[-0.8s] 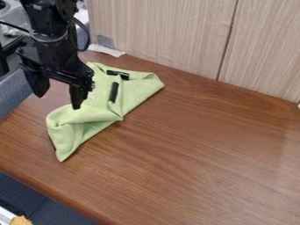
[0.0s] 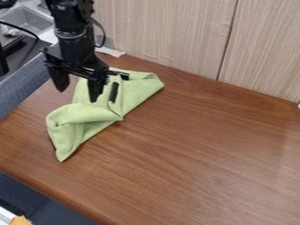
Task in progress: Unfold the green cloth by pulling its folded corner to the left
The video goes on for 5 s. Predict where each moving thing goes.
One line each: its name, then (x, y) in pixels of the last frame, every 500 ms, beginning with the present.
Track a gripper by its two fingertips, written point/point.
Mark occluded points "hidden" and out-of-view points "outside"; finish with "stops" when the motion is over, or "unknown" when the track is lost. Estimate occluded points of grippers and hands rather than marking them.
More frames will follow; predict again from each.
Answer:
green cloth: (99, 104) (100, 104) (100, 105) (100, 105) (97, 105) (94, 104) (91, 102) (88, 101) (86, 102) stops
black robot gripper: (61, 91)/(93, 102) (77, 95)/(100, 104) (93, 100)/(108, 105) (109, 104)/(115, 107) (97, 96)/(102, 99) (76, 86)/(81, 89) (45, 88)/(51, 91) (26, 98)/(32, 100) (17, 97)/(25, 100) (11, 81)/(29, 85) (5, 65)/(33, 70)

